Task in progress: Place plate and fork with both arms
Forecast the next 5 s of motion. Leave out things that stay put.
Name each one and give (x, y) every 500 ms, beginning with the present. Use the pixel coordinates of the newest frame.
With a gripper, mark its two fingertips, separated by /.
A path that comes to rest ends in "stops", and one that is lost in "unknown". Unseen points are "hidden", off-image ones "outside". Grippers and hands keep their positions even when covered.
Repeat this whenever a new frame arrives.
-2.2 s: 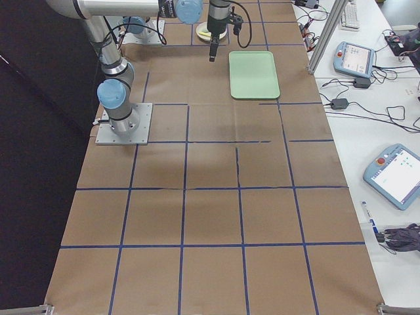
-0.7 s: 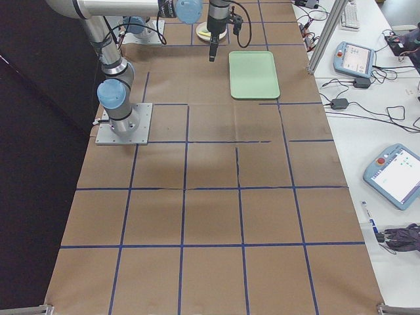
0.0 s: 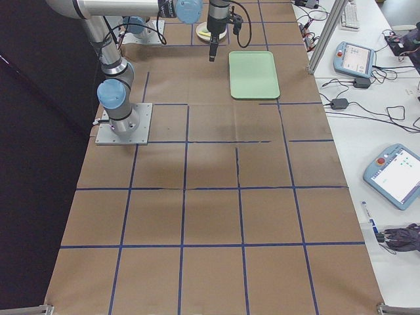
robot's left gripper: outside outside outside/(208, 1) (213, 2)/(211, 8) (217, 10)/(214, 15) (216, 15)/(213, 19) (216, 19)/(214, 23) stops

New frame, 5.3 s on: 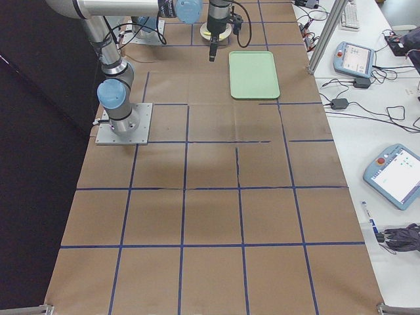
white round plate: (216, 31) (228, 37) (240, 44) (249, 56) (253, 66) (253, 68) stops
yellow plastic fork: (214, 35) (226, 42) (238, 50) (247, 61) (250, 71) (251, 74) stops
pale green spoon: hidden hidden (240, 43) (249, 54) (254, 64) stops
robot's left gripper: (218, 21)/(218, 21) (224, 23)/(224, 24) (241, 34)/(241, 34) (251, 49)/(251, 49) (253, 55)/(253, 55) (254, 57)/(254, 57) (254, 57)/(254, 58) (254, 45)/(253, 50) (243, 6)/(240, 13) outside outside
robot's right gripper: (214, 48)/(211, 61) (214, 48)/(211, 61) (214, 48)/(211, 61) (214, 48)/(211, 61) (214, 48)/(211, 61) (214, 48)/(211, 61) (214, 48)/(211, 61) (214, 48)/(211, 61) (214, 48)/(211, 61) (219, 49)/(217, 61) (226, 52)/(225, 63)

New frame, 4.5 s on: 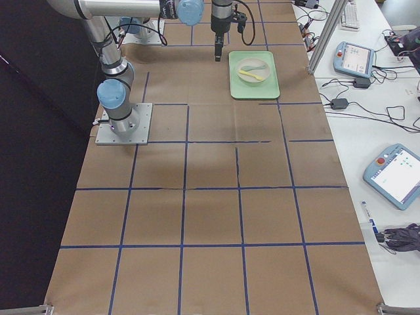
robot's right gripper: (219, 49)/(217, 61) (226, 52)/(225, 63) (235, 50)/(234, 60) (248, 45)/(247, 54) (251, 53)/(250, 62) (252, 61)/(252, 69) (252, 65)/(251, 72) (251, 66)/(251, 72) (250, 69)/(250, 74) (250, 71)/(249, 76) (250, 73)/(250, 78)

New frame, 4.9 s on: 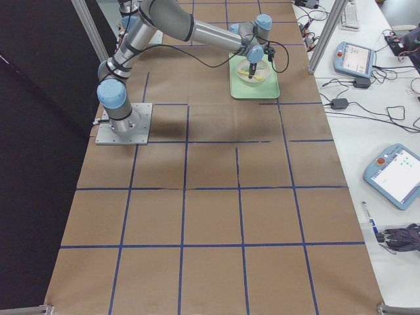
yellow plastic fork: (251, 75) (251, 75) (252, 70) (253, 66) (253, 61) (252, 67) (251, 75) (253, 80) (254, 85) (255, 89) (255, 89)
robot's right gripper: (250, 73)/(250, 78) (250, 74)/(249, 79) (250, 75)/(250, 77) (251, 74)/(251, 75) (252, 64)/(252, 65) (250, 61)/(250, 62) (249, 76)/(249, 77) (251, 86)/(251, 87) (252, 89)/(252, 90) (253, 88)/(253, 92) (254, 84)/(254, 91)

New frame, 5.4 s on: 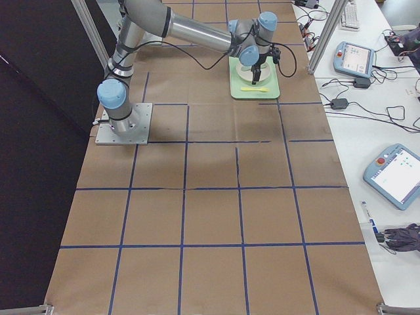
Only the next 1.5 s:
robot's right gripper: (250, 69)/(251, 81) (236, 59)/(236, 72) (221, 50)/(220, 63) (219, 49)/(219, 62)

